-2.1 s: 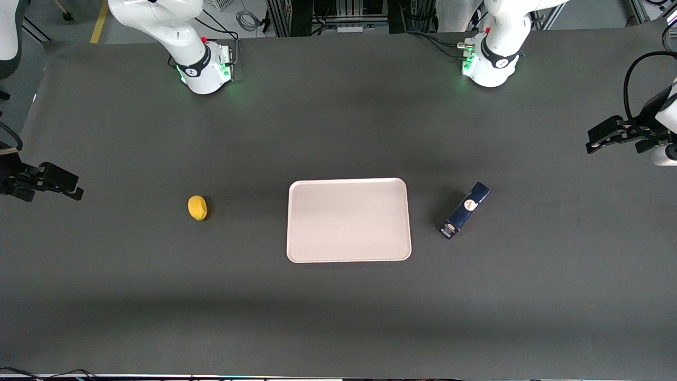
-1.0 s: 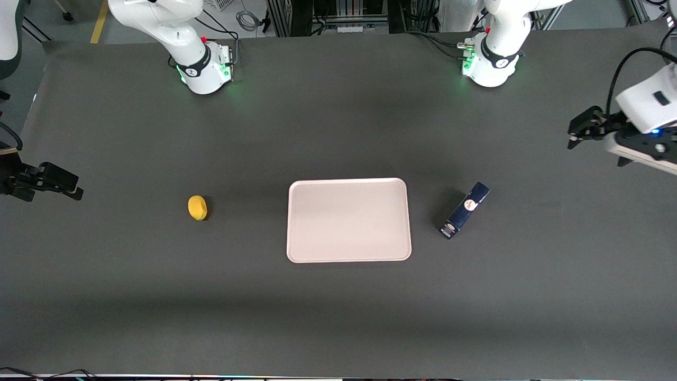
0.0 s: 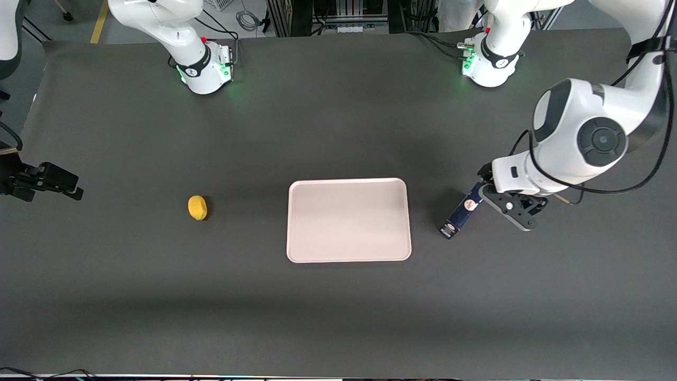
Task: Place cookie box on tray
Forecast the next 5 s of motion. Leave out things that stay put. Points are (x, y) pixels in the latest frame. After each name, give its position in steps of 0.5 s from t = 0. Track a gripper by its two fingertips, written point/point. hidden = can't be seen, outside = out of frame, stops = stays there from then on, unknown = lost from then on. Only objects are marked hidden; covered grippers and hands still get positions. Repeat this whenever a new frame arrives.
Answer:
dark blue cookie box: (464, 210) (464, 210) (464, 210) (464, 210) (464, 210) (464, 210) (466, 210) (474, 208) (482, 202) (458, 193) (416, 189)
right gripper: (479, 175)/(490, 188) (464, 185)/(477, 199) (455, 194)/(471, 207) (453, 199)/(471, 212) (453, 203)/(471, 215) (456, 204)/(470, 214) (459, 205)/(471, 214) (467, 203)/(479, 211) (472, 195)/(486, 202) (446, 186)/(464, 190) (405, 187)/(422, 189)

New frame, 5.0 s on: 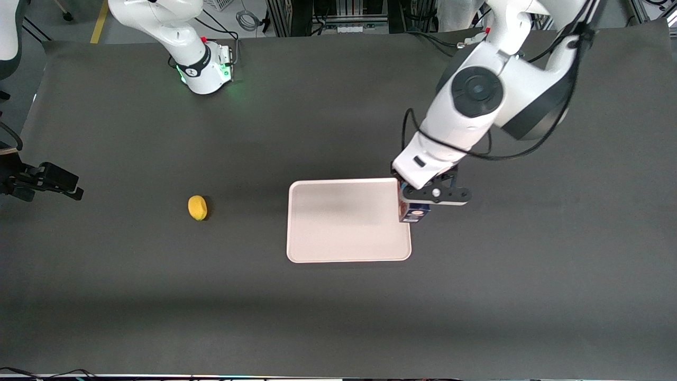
dark blue cookie box: (416, 189) (384, 204) (383, 213) (386, 217) stops
right gripper: (405, 187)/(422, 189) (377, 203)/(391, 204) (375, 212)/(390, 213) (379, 217)/(394, 217) (381, 220)/(396, 220) (374, 219)/(402, 219) (387, 216)/(416, 216) (443, 212)/(471, 211) (530, 200)/(552, 196) (570, 175)/(584, 170) (573, 164)/(584, 158)

